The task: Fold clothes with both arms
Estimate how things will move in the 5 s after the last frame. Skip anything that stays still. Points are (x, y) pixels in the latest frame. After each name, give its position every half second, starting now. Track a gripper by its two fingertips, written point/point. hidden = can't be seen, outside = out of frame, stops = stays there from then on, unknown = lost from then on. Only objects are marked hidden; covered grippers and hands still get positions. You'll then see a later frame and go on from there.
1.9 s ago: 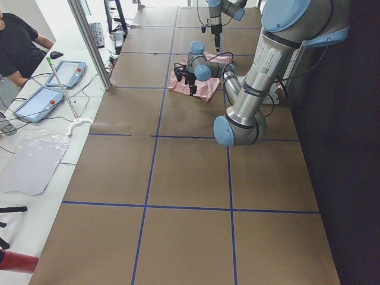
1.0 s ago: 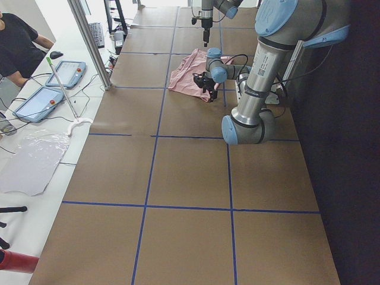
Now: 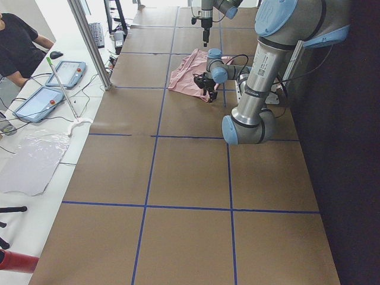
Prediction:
pink shirt: (199, 75) (199, 74) (198, 74) (193, 77) (187, 81) (181, 86) (177, 88) (176, 88) stops
robot's left gripper: (211, 103)/(205, 96) (208, 102)/(206, 98) (205, 99)/(205, 99) (192, 99)/(191, 99) (167, 103)/(167, 103) (146, 100)/(146, 100) (138, 96)/(138, 96) (136, 97)/(136, 96) (142, 103)/(141, 93) (168, 104)/(165, 92) (197, 105)/(191, 94)
robot's right gripper: (206, 47)/(207, 44) (205, 47)/(207, 43) (205, 47)/(207, 43) (205, 47)/(207, 43) (204, 46)/(206, 42) (204, 45)/(206, 42) (204, 46)/(205, 42) (203, 45)/(204, 42) (201, 44)/(203, 41) stops

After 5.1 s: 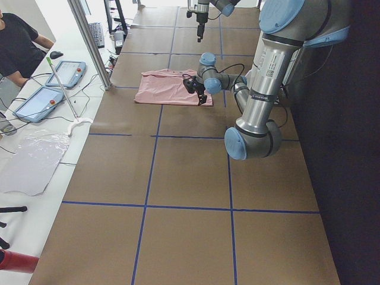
robot's left gripper: (199, 105)/(193, 94) (210, 107)/(204, 97) (214, 109)/(207, 100) (214, 109)/(207, 100) (212, 108)/(208, 102) (211, 105)/(210, 103) (210, 101)/(210, 101) stops
robot's right gripper: (199, 43)/(201, 40) (199, 44)/(201, 41) (199, 44)/(201, 41) (199, 43)/(201, 40) (198, 43)/(200, 40) (198, 43)/(200, 40) (199, 44)/(201, 41) (200, 56)/(204, 51) (199, 71)/(205, 65) (201, 78)/(207, 72) (202, 80)/(209, 74)

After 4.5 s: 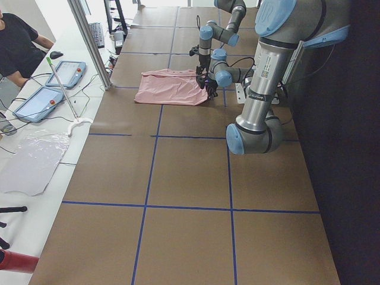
pink shirt: (173, 87) (173, 87) (173, 87) (173, 87) (174, 86) (176, 86) (177, 86) (180, 87) (183, 88) (182, 88) (179, 88)
robot's left gripper: (209, 100)/(209, 100) (209, 100)/(209, 100) (209, 100)/(209, 100) (209, 100)/(209, 100) (209, 100)/(209, 100) (209, 98)/(209, 98) (216, 96)/(216, 96) (228, 92)/(228, 91) (213, 91)/(213, 91) (198, 92)/(198, 92) (170, 98)/(169, 97)
robot's right gripper: (201, 78)/(207, 72) (202, 80)/(209, 74) (203, 80)/(209, 74) (204, 80)/(208, 76) (205, 77)/(206, 77) (205, 75)/(205, 74) (209, 73)/(210, 73) (218, 70)/(218, 70) (207, 71)/(208, 70) (194, 72)/(195, 72) (168, 75)/(169, 74)

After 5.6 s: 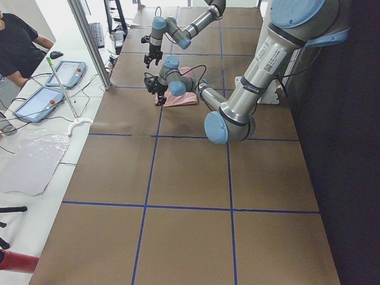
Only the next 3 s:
robot's left gripper: (158, 105)/(154, 96) (148, 104)/(146, 91) (130, 118)/(135, 105) (117, 139)/(129, 126) (128, 165)/(138, 148) (144, 194)/(151, 174) (151, 207)/(159, 187)
robot's right gripper: (149, 69)/(156, 66) (145, 48)/(151, 43) (157, 23)/(159, 17) (171, 7)/(171, 3) (177, 3)/outside (178, 1)/outside (183, 5)/(183, 1)

